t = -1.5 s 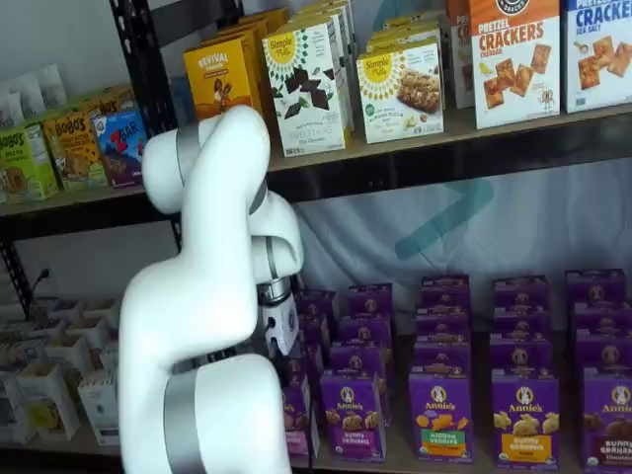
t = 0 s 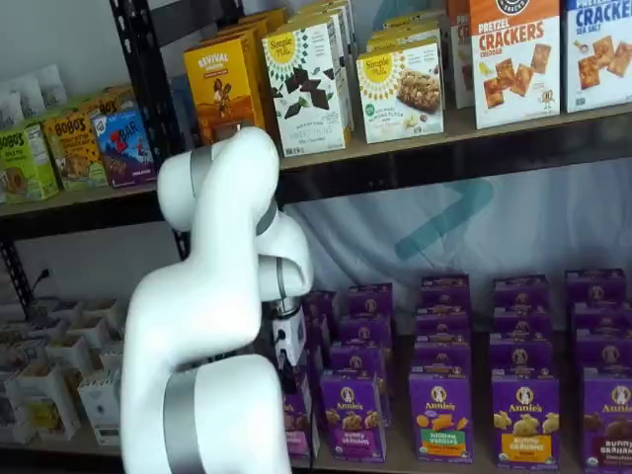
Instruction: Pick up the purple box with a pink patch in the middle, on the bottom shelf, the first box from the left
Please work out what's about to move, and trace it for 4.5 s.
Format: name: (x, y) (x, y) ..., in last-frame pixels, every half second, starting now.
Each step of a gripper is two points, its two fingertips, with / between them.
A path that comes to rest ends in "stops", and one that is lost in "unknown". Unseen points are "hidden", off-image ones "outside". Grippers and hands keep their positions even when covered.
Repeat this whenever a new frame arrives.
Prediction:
gripper: (291, 390)/(302, 363) (291, 402)/(301, 374) (292, 408)/(302, 380) (293, 410)/(302, 383) (294, 408)/(301, 387) (293, 407)/(299, 388) (293, 405)/(298, 392) stops

